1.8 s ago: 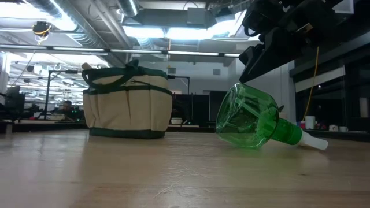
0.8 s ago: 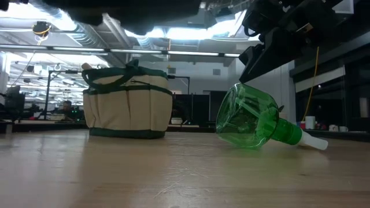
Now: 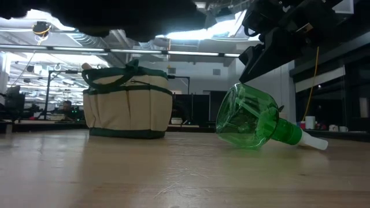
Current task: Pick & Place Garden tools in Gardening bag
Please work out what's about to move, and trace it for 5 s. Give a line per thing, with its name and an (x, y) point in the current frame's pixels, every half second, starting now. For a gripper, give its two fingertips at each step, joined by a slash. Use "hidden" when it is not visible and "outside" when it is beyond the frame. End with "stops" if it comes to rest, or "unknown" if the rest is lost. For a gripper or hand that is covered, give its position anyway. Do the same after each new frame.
green spray bottle: (262, 120) (262, 120) (262, 120) (247, 118) (232, 116) (203, 112) (195, 110) (195, 111) (196, 117) (192, 118) (189, 118)
robot's left gripper: (203, 20)/(194, 13) (185, 30)/(181, 30) (177, 35)/(173, 37) (180, 43)/(178, 45) (167, 72)/(162, 75) (146, 84)/(131, 83) (102, 74)/(69, 71) (148, 67)/(137, 66) (146, 105)/(143, 112) (136, 98)/(130, 104) (136, 97)/(131, 103)
robot's right gripper: (251, 77)/(242, 81) (253, 78)/(241, 80) (262, 91)/(253, 93) (284, 114)/(275, 114) (251, 122)/(242, 123) (182, 88)/(176, 96) (265, 51)/(243, 66) (253, 110)/(231, 112) (205, 100)/(188, 103) (249, 86)/(230, 91) (226, 109)/(221, 105)

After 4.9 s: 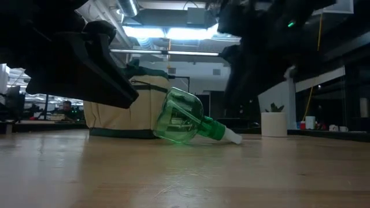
green spray bottle: (191, 118) (184, 118) (161, 119) (140, 119) (133, 117) (130, 116) (129, 116) (120, 118) (114, 98) (110, 59) (111, 8)
robot's left gripper: (136, 98)/(131, 104) (137, 97)/(132, 102) (142, 89)/(137, 93) (150, 82)/(146, 85) (170, 95)/(167, 99) (185, 93)/(181, 96) (170, 116)/(163, 120) (157, 132)/(147, 139) (150, 145)/(143, 151) (161, 82)/(153, 83) outside
robot's right gripper: (238, 106)/(229, 102) (215, 119)/(215, 117) (185, 111)/(185, 113) (153, 100)/(154, 107) (203, 36)/(196, 52) (280, 5)/(260, 25) (315, 43)/(289, 59) (320, 42)/(293, 58) (321, 43)/(293, 59) stops

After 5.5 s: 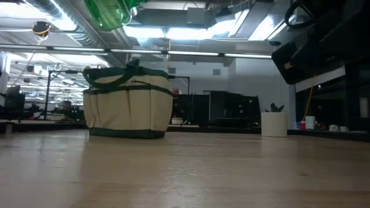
green spray bottle: (120, 7) (131, 34) (134, 54) (123, 68) (116, 77) (120, 80) (120, 83) stops
beige and green gardening bag: (128, 102) (128, 102) (127, 102) (119, 101) (109, 101) (110, 101) (108, 102) (103, 100) (101, 99) stops
robot's left gripper: outside (163, 29)/(164, 32) (163, 54)/(164, 57) (148, 67)/(149, 70) (144, 75)/(144, 76) (142, 53)/(142, 49) (113, 69)/(114, 69) (106, 90)/(105, 91) (119, 42)/(119, 41) (107, 34)/(104, 31) (105, 46)/(102, 44)

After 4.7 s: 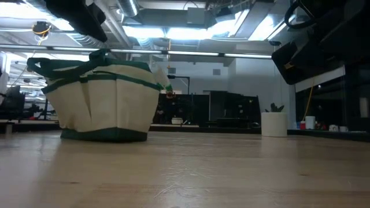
robot's left gripper: (105, 39)/(102, 36) (114, 41)/(110, 38) (105, 39)/(100, 36) (103, 32)/(99, 28) (104, 39)/(101, 36) stops
robot's right gripper: (324, 48)/(295, 63) (324, 48)/(295, 63) (324, 48)/(295, 63) (324, 48)/(295, 63) (324, 48)/(295, 63) (324, 48)/(295, 63) (324, 48)/(295, 63) (324, 48)/(295, 63) (324, 48)/(295, 63) (314, 72)/(290, 76) (255, 54)/(251, 55)

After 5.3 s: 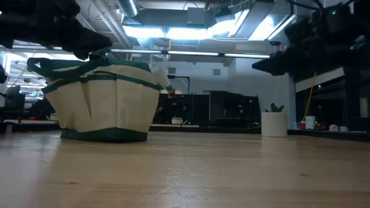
robot's left gripper: (111, 43)/(109, 40) (112, 45)/(111, 42) (111, 33)/(110, 30) (99, 33)/(97, 30) (102, 49)/(101, 47) stops
robot's right gripper: (255, 63)/(251, 65) (260, 84)/(258, 85) (262, 77)/(261, 77) stops

